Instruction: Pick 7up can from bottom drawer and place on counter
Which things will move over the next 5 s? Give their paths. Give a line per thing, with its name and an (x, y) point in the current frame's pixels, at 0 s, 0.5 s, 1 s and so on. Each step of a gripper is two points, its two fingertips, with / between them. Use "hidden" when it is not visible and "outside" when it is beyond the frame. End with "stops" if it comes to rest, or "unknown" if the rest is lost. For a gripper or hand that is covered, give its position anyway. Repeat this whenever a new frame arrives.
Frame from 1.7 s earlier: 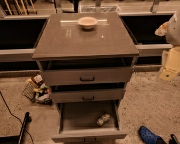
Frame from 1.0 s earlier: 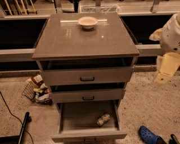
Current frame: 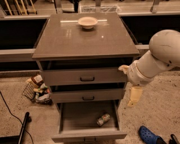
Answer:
robot gripper with yellow fingers: (119, 69)/(129, 106) (116, 75)/(126, 111) (114, 82)/(124, 115) (112, 87)/(121, 119) (111, 91)/(119, 121) (110, 94)/(117, 123) (109, 97)/(116, 125) (108, 101)/(115, 127) (107, 103)/(114, 127) (105, 104)/(112, 127) (104, 105)/(110, 128)

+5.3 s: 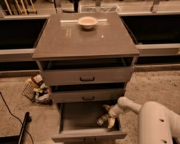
silver and green 7up can: (103, 120) (103, 120) (103, 120) (103, 120) (103, 120) (104, 120) (107, 118) (109, 116) (110, 115) (111, 114) (112, 109)
robot gripper with yellow fingers: (103, 106)/(108, 128) (102, 107)/(108, 129) (101, 108)/(107, 129) (101, 113)/(105, 126) (102, 115)/(104, 125) (103, 115)/(105, 124) (107, 113)/(109, 123) (108, 111)/(111, 121) (109, 110)/(112, 120) (109, 108)/(113, 119) (110, 103)/(114, 114)

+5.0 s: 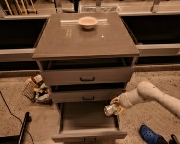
silver and green 7up can: (112, 109) (112, 104) (113, 100) (113, 89) (113, 84) (116, 79) (123, 66) (124, 54) (123, 49) (122, 45) (121, 43)
robot gripper with yellow fingers: (110, 103)/(114, 114) (111, 98)/(116, 109) (111, 94)/(116, 105) (111, 83)/(117, 95) (111, 77)/(117, 89) (113, 72)/(120, 85) (120, 58)/(127, 72) (123, 47)/(128, 61) (122, 41)/(126, 55) (122, 37)/(125, 51) (121, 36)/(123, 50)

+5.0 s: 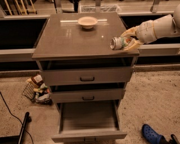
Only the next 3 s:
silver and green 7up can: (121, 43) (118, 42) (116, 41) (114, 39) (113, 36) (113, 36) (111, 35)
robot gripper with yellow fingers: (121, 36)/(123, 50) (117, 35)/(119, 49) (116, 34)/(117, 47) (115, 33)/(115, 45) (114, 30)/(113, 42) (114, 27)/(113, 44) (116, 20)/(114, 51)

